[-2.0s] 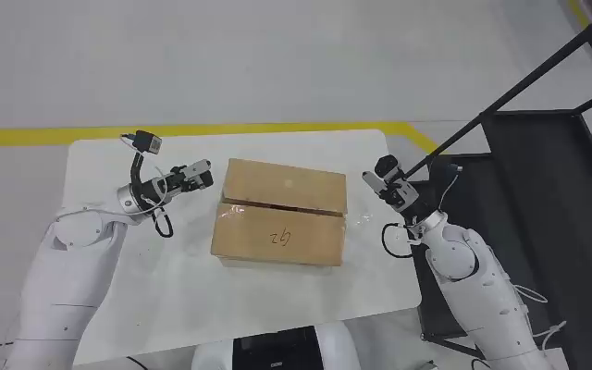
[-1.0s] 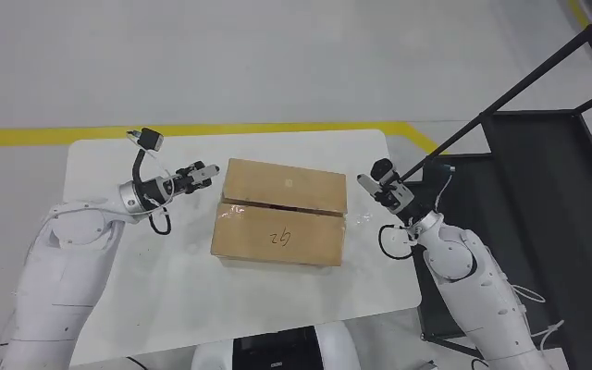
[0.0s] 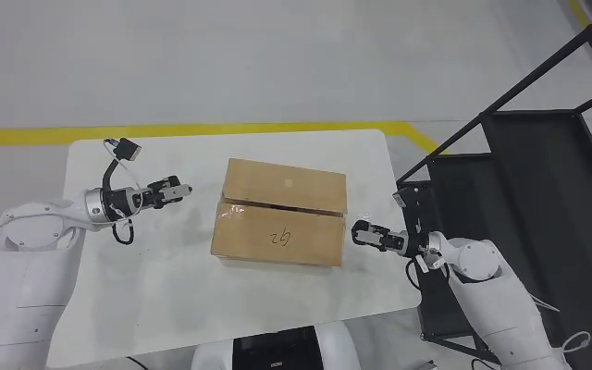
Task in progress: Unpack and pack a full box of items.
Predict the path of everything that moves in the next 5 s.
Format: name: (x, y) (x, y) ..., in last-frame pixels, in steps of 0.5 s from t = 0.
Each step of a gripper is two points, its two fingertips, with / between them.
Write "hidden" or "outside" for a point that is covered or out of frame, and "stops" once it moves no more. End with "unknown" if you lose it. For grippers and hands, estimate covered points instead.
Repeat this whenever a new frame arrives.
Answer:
cardboard box: (280, 213) (280, 213) (280, 213) (279, 213) (278, 216) (268, 219) (252, 212) stops
robot's right gripper: (358, 236)/(352, 231) (347, 233)/(342, 228) (345, 239)/(336, 236) (337, 241)/(329, 234) (327, 234)/(327, 234) (307, 243)/(307, 243) (290, 238)/(290, 238) (297, 227)/(297, 227) (306, 237)/(300, 224) (315, 290)/(297, 260) (306, 309)/(293, 281)

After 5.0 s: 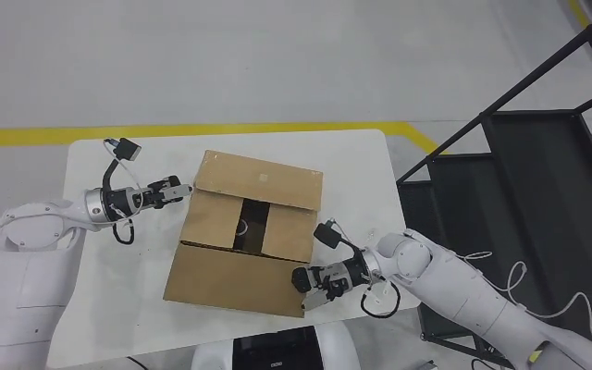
robot's left gripper: (187, 186)/(189, 190) (186, 187)/(188, 190) (183, 186)/(174, 187) (187, 187)/(178, 188) (186, 188)/(178, 190) (193, 193)/(185, 194) (196, 193)/(189, 193) (194, 185)/(186, 185) (156, 181)/(141, 185) (172, 197)/(161, 203) (174, 199)/(182, 205)
robot's right gripper: (306, 309)/(293, 281) (294, 316)/(292, 285) (300, 298)/(291, 273) (311, 208)/(305, 213) (309, 162)/(301, 176) (299, 120)/(305, 131) (285, 133)/(302, 138) (283, 120)/(295, 123) (248, 186)/(264, 193) (244, 203)/(260, 213) (244, 203)/(260, 213)

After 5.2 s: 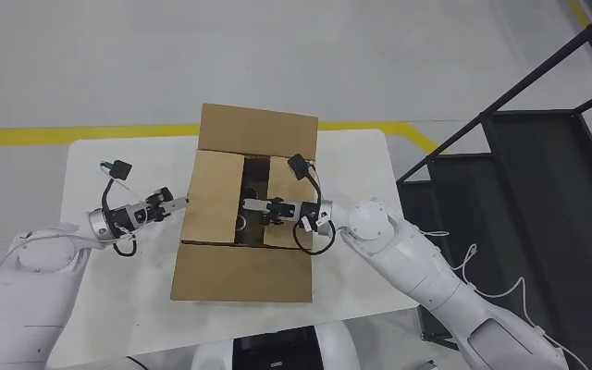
cardboard box: (250, 203) (272, 206) (278, 206) stops
black cylindrical part: (249, 196) (264, 200) (269, 200) (269, 200) (269, 200) (269, 200) hidden hidden hidden (269, 200) hidden
white ring: (238, 223) hidden hidden hidden (261, 228) hidden hidden (261, 228) stops
robot's left gripper: (177, 196)/(186, 202) (213, 204)/(217, 211) (208, 193)/(211, 198) (177, 184)/(174, 190) (171, 178)/(163, 189) (154, 179)/(142, 190) (146, 185)/(130, 195) (150, 178)/(131, 191) (211, 174)/(185, 196) (276, 195)/(281, 208) (293, 198)/(311, 204)
robot's right gripper: (244, 203)/(260, 213) (244, 203)/(260, 213) (246, 201)/(261, 211) (248, 204)/(271, 215) (213, 206)/(225, 215) (157, 238)/(192, 232) (149, 249)/(191, 235) (166, 206)/(194, 204) (253, 167)/(265, 175) (318, 165)/(323, 181) (338, 170)/(337, 186)

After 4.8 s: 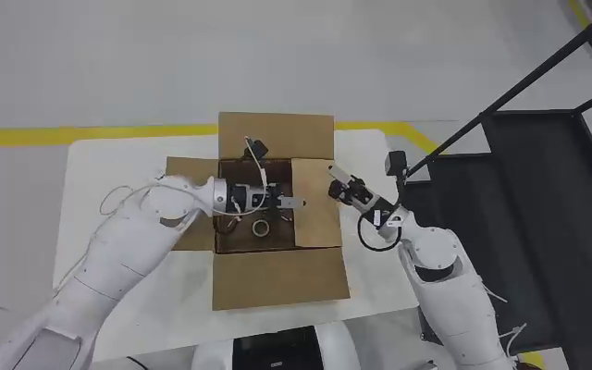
robot's left gripper: (285, 196)/(304, 204) (301, 190)/(315, 196) (302, 193)/(321, 191) (332, 173)/(344, 176) (362, 170)/(379, 174) (331, 156)/(342, 156) (279, 158)/(275, 168) (238, 175)/(230, 186) (214, 169)/(202, 178) (194, 180)/(184, 190) (191, 182)/(181, 191)
robot's right gripper: (331, 168)/(332, 184) (351, 185)/(340, 199) (353, 194)/(338, 206) (351, 209)/(334, 217) (352, 207)/(348, 220) (376, 168)/(367, 187) (355, 169)/(356, 192) (342, 169)/(346, 192) (301, 168)/(316, 179) (239, 195)/(280, 189) (241, 205)/(286, 189)

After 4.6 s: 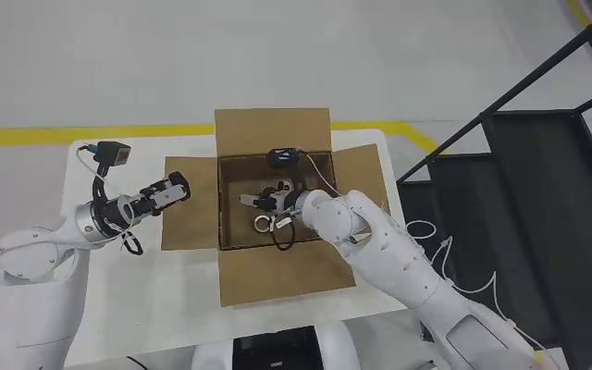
cardboard box: (278, 202) (278, 202) (278, 202) (278, 202) (278, 202) (278, 202) (277, 202) (269, 204) (261, 206) stops
white ring: (263, 224) (263, 224) (263, 224) (263, 224) (263, 224) (263, 224) (261, 224) (253, 226) (246, 227) stops
robot's right gripper: (238, 200)/(281, 191) (241, 205)/(286, 189) (249, 200)/(295, 184) (249, 205)/(294, 187) (247, 201)/(293, 181) (223, 206)/(268, 183) (194, 216)/(231, 200) (181, 220)/(213, 207) (174, 218)/(205, 207) (178, 212)/(212, 194) (209, 221)/(239, 196)

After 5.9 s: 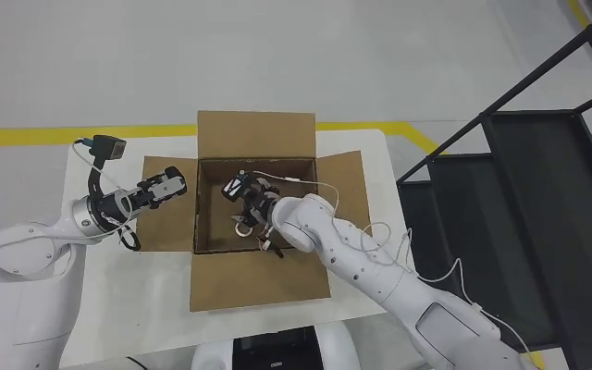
black cylindrical part: hidden hidden (250, 199) (263, 192) (314, 185) (365, 178) (380, 183) (374, 193) stops
robot's right gripper: (231, 222)/(264, 182) (229, 221)/(263, 188) (239, 206)/(252, 194) (247, 198)/(262, 184) (312, 178)/(328, 165) (382, 164)/(400, 163) (373, 178)/(389, 180) (367, 190)/(383, 193) (364, 193)/(379, 196) (353, 190)/(391, 198) (375, 154)/(424, 163)

